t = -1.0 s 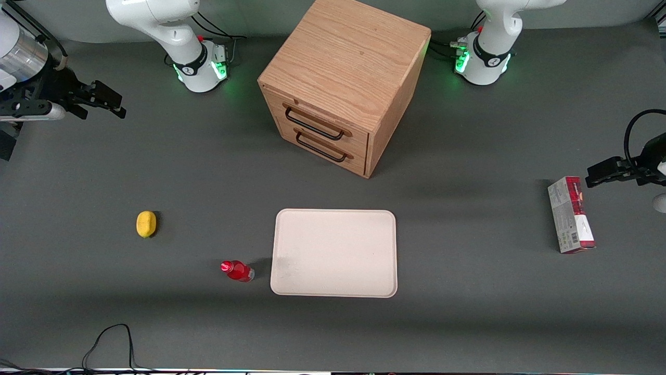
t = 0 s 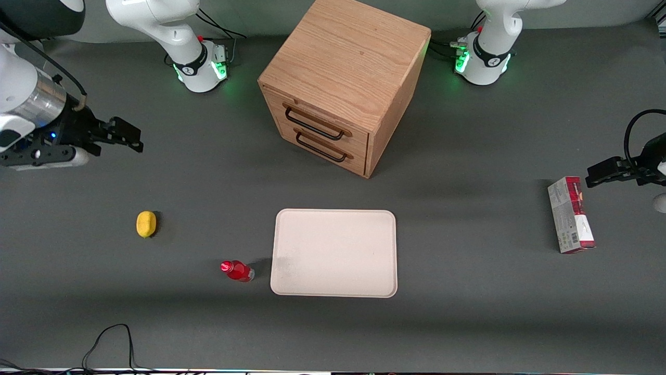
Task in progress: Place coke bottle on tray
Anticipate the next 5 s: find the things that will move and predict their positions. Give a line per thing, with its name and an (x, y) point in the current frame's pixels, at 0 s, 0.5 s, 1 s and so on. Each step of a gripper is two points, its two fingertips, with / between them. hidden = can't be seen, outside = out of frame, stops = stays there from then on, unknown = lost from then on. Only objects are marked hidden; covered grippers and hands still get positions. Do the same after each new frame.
red coke bottle: (237, 271) (237, 271) (237, 271) (237, 271) (237, 271) (237, 272) (238, 272) (242, 266) (252, 249) (273, 250) (283, 264)
gripper: (102, 153)/(141, 150) (171, 225)/(209, 220) (216, 268)/(250, 263) (215, 275)/(248, 270) (197, 278)/(231, 273) (208, 272)/(241, 267) (220, 271)/(234, 269) (215, 265)/(226, 264) (192, 234)/(205, 232) (263, 244)/(275, 241) (268, 264)/(279, 261)

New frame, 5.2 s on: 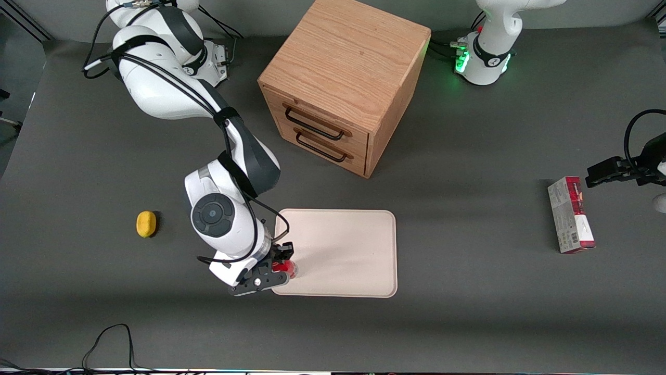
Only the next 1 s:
gripper: (270, 264)/(281, 262) (271, 266)/(284, 262) (232, 256)/(268, 249)

